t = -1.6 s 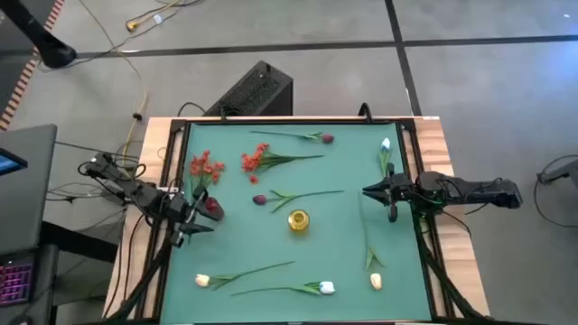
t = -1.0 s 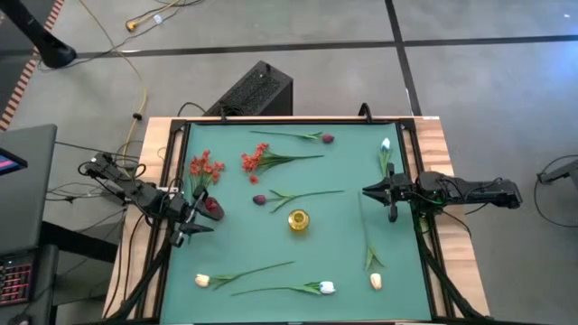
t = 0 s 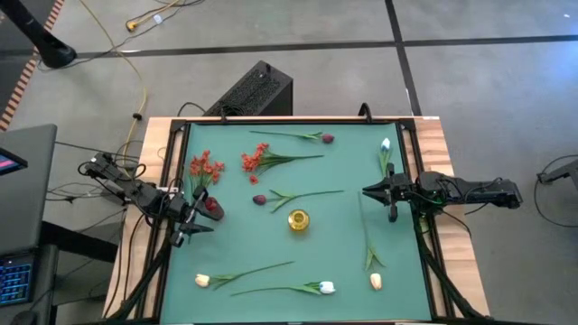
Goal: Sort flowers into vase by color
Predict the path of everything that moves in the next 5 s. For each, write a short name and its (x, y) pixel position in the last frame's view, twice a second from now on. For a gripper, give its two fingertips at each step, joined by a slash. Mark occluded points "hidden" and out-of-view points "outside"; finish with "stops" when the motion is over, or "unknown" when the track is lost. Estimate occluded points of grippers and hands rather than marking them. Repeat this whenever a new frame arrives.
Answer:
white tulip: (387, 175) (387, 175) (387, 175) (387, 175) (387, 175) (387, 175) (387, 175) (387, 175) (386, 175) (386, 175) (358, 161)
robot's left gripper: (218, 222)/(214, 230) (218, 221)/(214, 230) (218, 221)/(214, 230) (216, 204)/(213, 213) (235, 202)/(235, 211) (255, 210)/(255, 220) stops
robot's right gripper: (362, 193)/(362, 190) (362, 193)/(362, 190) (362, 193)/(362, 190) (363, 190)/(363, 187) (366, 185)/(366, 182) (380, 173)/(383, 171) (379, 176)/(384, 174) (380, 174)/(392, 169) (378, 174)/(390, 170) (379, 174)/(389, 172) (363, 161)/(364, 160)

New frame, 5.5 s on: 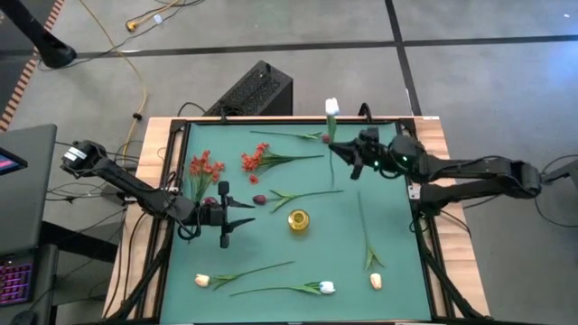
white tulip: (331, 137) (317, 158) (302, 179) (294, 189) (292, 190) (292, 189) (289, 186) stops
robot's left gripper: (255, 208)/(255, 218) (255, 206)/(256, 216) (256, 204)/(256, 214) (256, 205)/(256, 215) (256, 204)/(256, 214) (256, 204)/(256, 214) (256, 204)/(256, 214) (256, 222)/(254, 232) (253, 264)/(248, 274) (285, 291)/(281, 300) (288, 279)/(286, 289)
robot's right gripper: (328, 146)/(328, 145) (314, 175)/(314, 174) (295, 192)/(295, 191) (292, 199)/(292, 198) (291, 201)/(291, 198) (292, 204)/(292, 193) (317, 210)/(318, 197) (327, 265)/(324, 249) (317, 299)/(314, 281) (329, 302)/(330, 285) (338, 308)/(340, 290)

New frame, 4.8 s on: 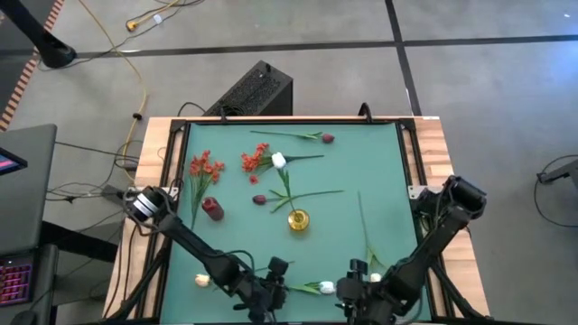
white tulip: (291, 289) (291, 287) (293, 289) (296, 292) (303, 274) (266, 264) (272, 251) (275, 240) (274, 234) (276, 219) (234, 235)
robot's left gripper: (290, 290)/(286, 300) (281, 278)/(279, 287) (279, 280)/(278, 285) (286, 285)/(286, 285) (290, 269)/(290, 269) (269, 264)/(269, 264) (268, 260)/(268, 260) (275, 238)/(275, 238) (267, 233)/(267, 233) (268, 219)/(268, 219) (233, 233)/(233, 233)
robot's right gripper: (336, 306)/(337, 288) (340, 310)/(342, 292) (341, 310)/(343, 292) (338, 307)/(340, 288) (344, 304)/(346, 286) (312, 278)/(314, 261) (280, 275)/(275, 257) (265, 254)/(262, 236) (262, 242)/(261, 237) (264, 229)/(264, 222) (268, 250)/(268, 234)

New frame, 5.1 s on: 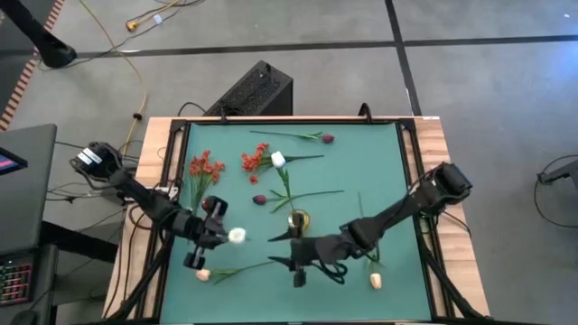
white tulip: (226, 238) (248, 258) (261, 239) (263, 239) (265, 238) (267, 230) (288, 216) (323, 194) (345, 181) (337, 182) (320, 187)
robot's left gripper: (231, 240)/(231, 240) (245, 255)/(245, 255) (257, 238)/(257, 238) (258, 237)/(258, 237) (259, 237)/(259, 237) (262, 226)/(262, 233) (255, 219)/(256, 233) (255, 219)/(256, 233) (256, 216)/(257, 229) stops
robot's right gripper: (267, 255)/(267, 239) (259, 254)/(260, 238) (251, 242)/(252, 227) (249, 237)/(249, 222) (250, 238)/(250, 234) (261, 235)/(261, 235) (299, 219)/(299, 219) (312, 203)/(312, 203) (338, 188)/(338, 188) (321, 201)/(321, 200) (312, 200)/(312, 200)

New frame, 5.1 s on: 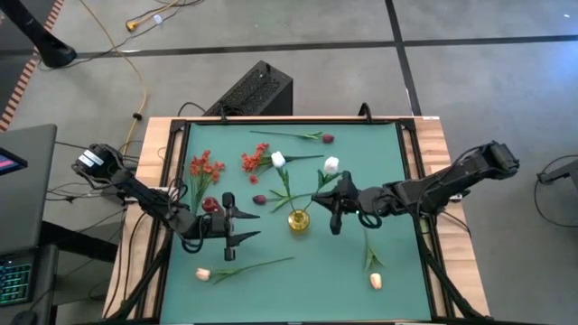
peach tulip: (368, 247) (368, 247) (368, 247) (368, 247) (368, 247) (368, 247) (368, 247) (368, 247) (365, 247) (342, 257) (314, 269)
robot's right gripper: (312, 198)/(312, 198) (307, 202)/(307, 201) (304, 207)/(305, 204) (307, 224)/(308, 213) (336, 255)/(329, 243) (365, 245)/(355, 237) (370, 230)/(359, 230) (370, 230)/(359, 229) (365, 234)/(360, 233) (357, 244)/(357, 244) (315, 268)/(315, 268)

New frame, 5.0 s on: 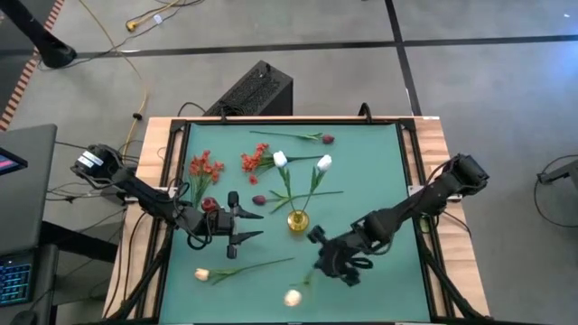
peach tulip: (314, 269) (294, 254) (300, 218) (300, 212) (304, 215) (300, 206) (296, 198) stops
robot's left gripper: (263, 218)/(264, 231) (263, 218)/(263, 231) (264, 221)/(263, 234) (264, 221)/(263, 234) (264, 221)/(263, 234) (264, 221)/(263, 234) (264, 224)/(263, 236) (263, 241)/(260, 254) (261, 252)/(257, 264) (262, 248)/(259, 260) (262, 247)/(259, 259)
robot's right gripper: (315, 268)/(315, 268) (283, 252)/(283, 252) (291, 222)/(291, 222) (293, 214)/(293, 214) (296, 218)/(296, 215) (297, 211)/(297, 207) (305, 227)/(305, 215) (318, 250)/(318, 239) (293, 285)/(292, 273) (261, 274)/(261, 262) (259, 267)/(260, 256)

